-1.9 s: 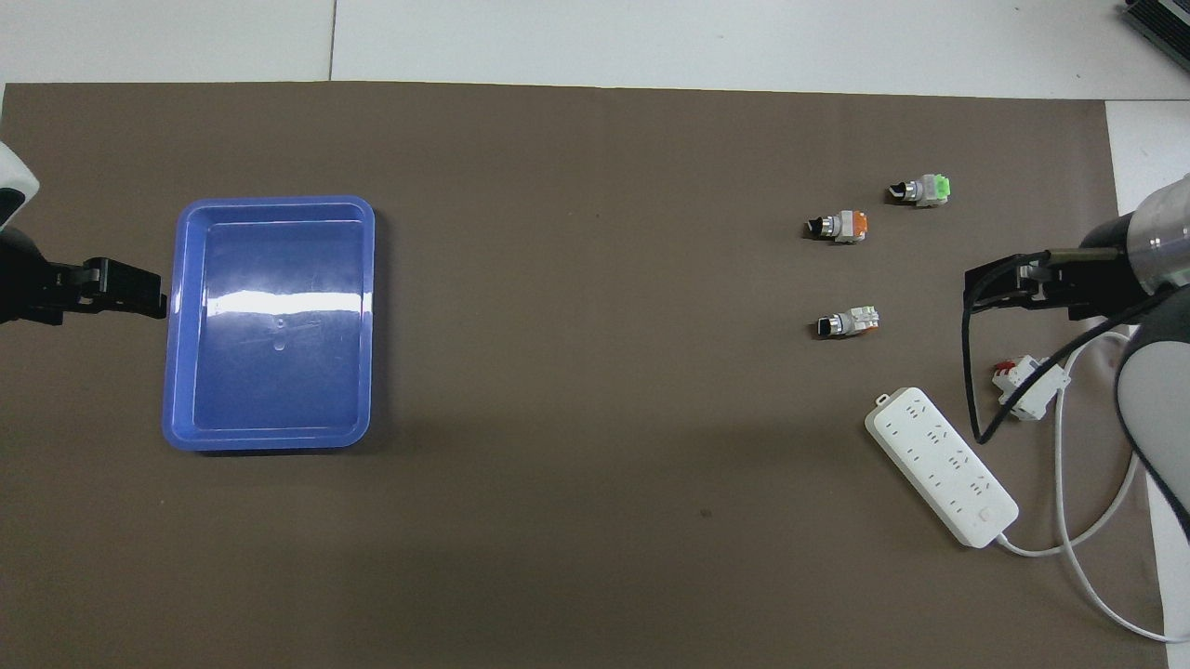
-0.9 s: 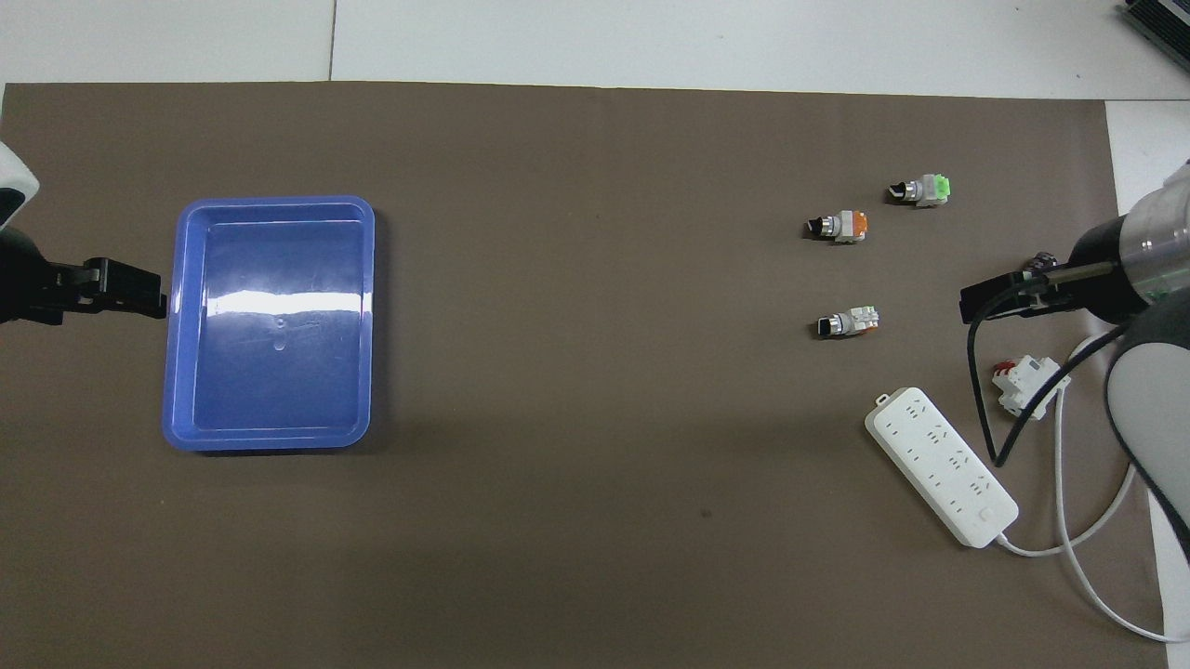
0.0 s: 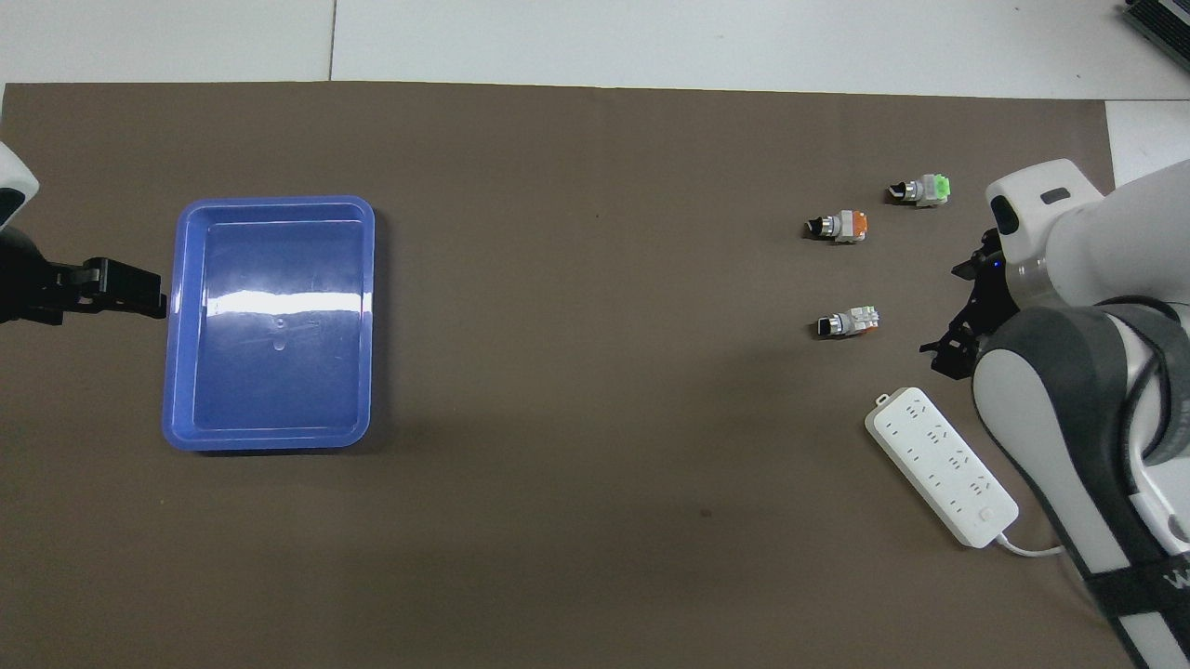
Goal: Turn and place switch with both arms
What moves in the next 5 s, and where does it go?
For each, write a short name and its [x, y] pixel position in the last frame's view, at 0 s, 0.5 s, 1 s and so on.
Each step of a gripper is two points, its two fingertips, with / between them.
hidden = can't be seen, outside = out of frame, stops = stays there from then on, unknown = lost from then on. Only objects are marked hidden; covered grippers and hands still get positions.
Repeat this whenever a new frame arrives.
grey rotary switch with black knob: [848, 323] [848, 323] [848, 323] [848, 323] [851, 325] [819, 310] [732, 321] [683, 333] [662, 336] [646, 341] [639, 344]
robot's left gripper: [158, 306]/[60, 313] [158, 306]/[60, 313] [159, 305]/[60, 312] [160, 307]/[61, 313] [175, 318]/[79, 325] [250, 311]/[178, 324] [400, 309]/[339, 318] [504, 325]/[452, 328] [536, 331]/[497, 330] [574, 341]/[539, 338] [591, 349]/[559, 344]
robot's right gripper: [939, 273]/[928, 349] [892, 263]/[908, 332] [867, 284]/[885, 338] [855, 301]/[873, 352] [856, 312]/[863, 333] [831, 291]/[836, 314] [737, 310]/[741, 335] [692, 316]/[696, 344] [663, 320]/[666, 352] [646, 326]/[649, 358] [646, 327]/[649, 359]

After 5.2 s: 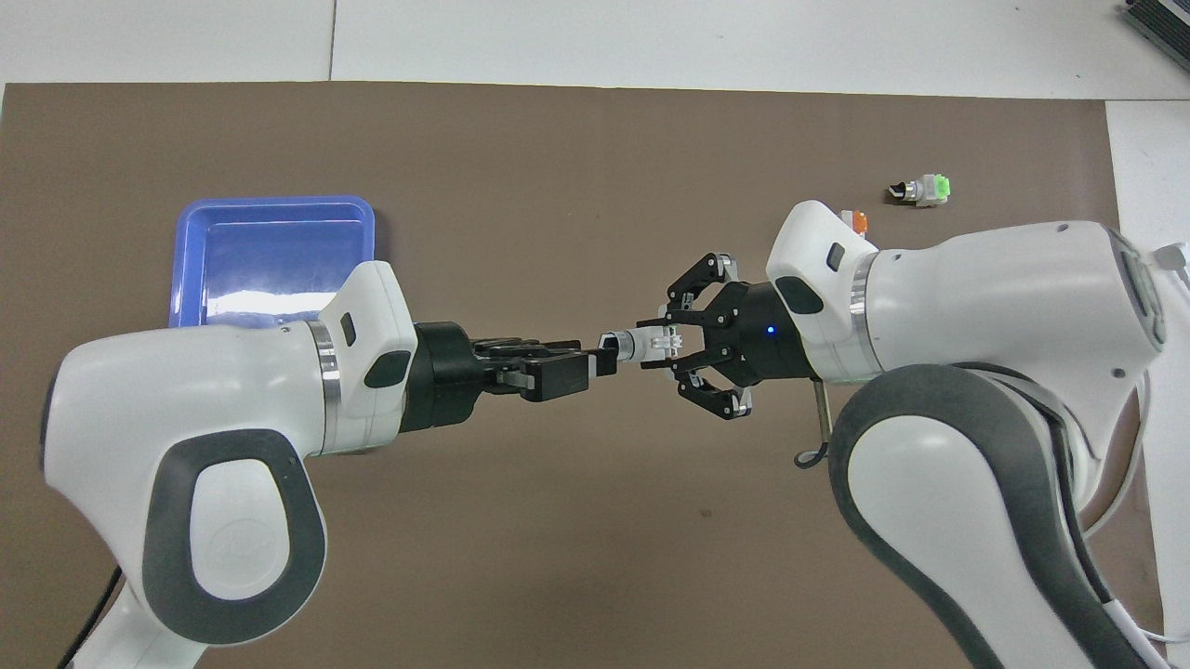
robot's left gripper: [611, 355]/[578, 348] [618, 359]/[592, 353] [628, 359]/[602, 352] [628, 358]/[609, 354] [626, 359]/[614, 356] [622, 356]/[616, 357] [623, 354]/[619, 358] [625, 346]/[623, 355] [626, 334]/[627, 344] [627, 332]/[628, 342] [620, 320]/[622, 330]
robot's right gripper: [647, 327]/[650, 359] [648, 331]/[651, 363] [649, 332]/[652, 364] [652, 333]/[655, 365] [653, 332]/[656, 364] [654, 332]/[657, 365] [654, 333]/[657, 365] [655, 331]/[658, 363] [659, 322]/[661, 355] [660, 321]/[662, 353] [655, 306]/[662, 386]

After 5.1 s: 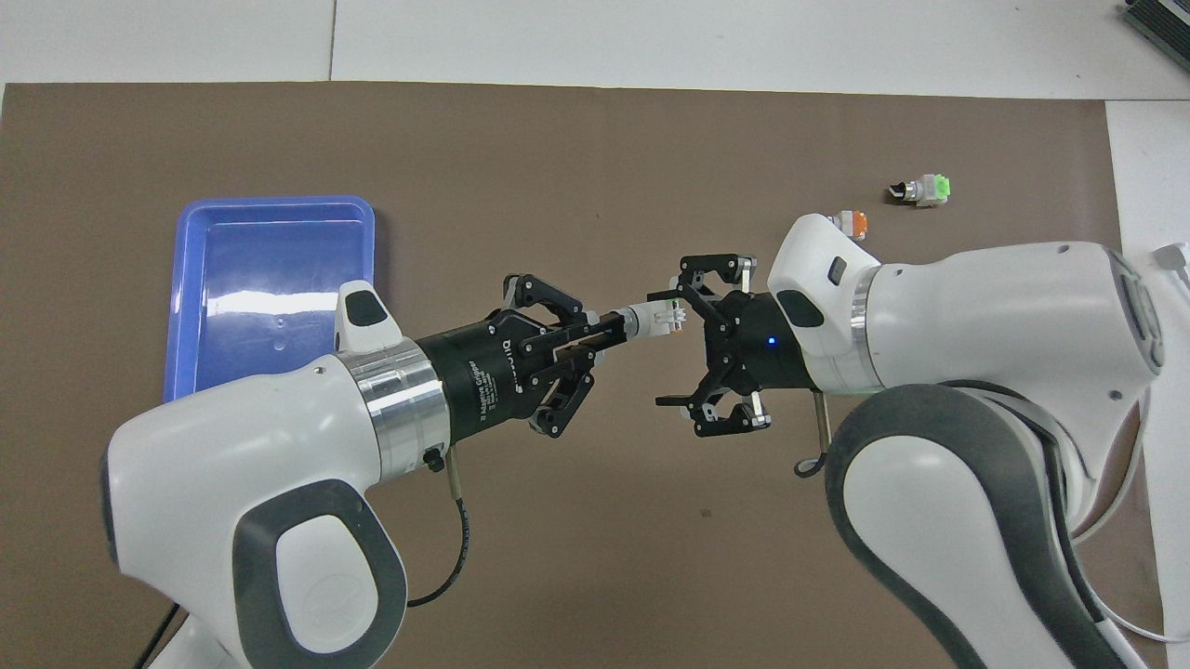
grey rotary switch with black knob: [643, 322] [610, 311] [575, 303] [439, 334] [323, 353] [228, 364] [229, 373] [310, 361] stops
robot's left gripper: [617, 317]/[619, 327] [599, 318]/[599, 327] [537, 311]/[535, 319] [442, 343]/[437, 349] [250, 341]/[243, 345] [198, 368]/[190, 370] [214, 358]/[171, 366] [199, 327]/[142, 334] [127, 341]/[49, 344] [128, 323]/[17, 325] [164, 320]/[55, 322]
robot's right gripper: [657, 301]/[665, 394] [657, 304]/[665, 396] [677, 315]/[685, 406] [747, 295]/[735, 382] [815, 253]/[767, 324] [905, 180]/[822, 218] [964, 188]/[872, 196] [1037, 259]/[941, 253] [1076, 296]/[977, 286] [1099, 316]/[998, 304] [1084, 327]/[982, 318]

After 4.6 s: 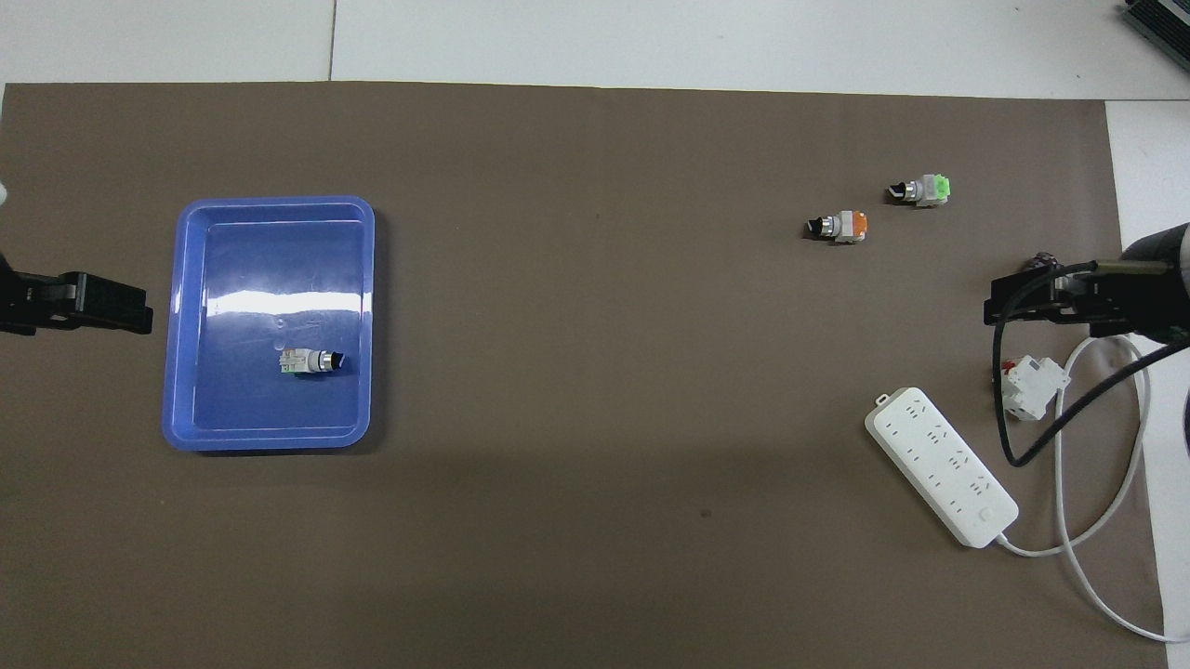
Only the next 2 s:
robot's left gripper: [138, 320]/[29, 322] [160, 319]/[51, 322] [149, 313]/[41, 318] [136, 317]/[34, 324] [155, 321]/[60, 328]

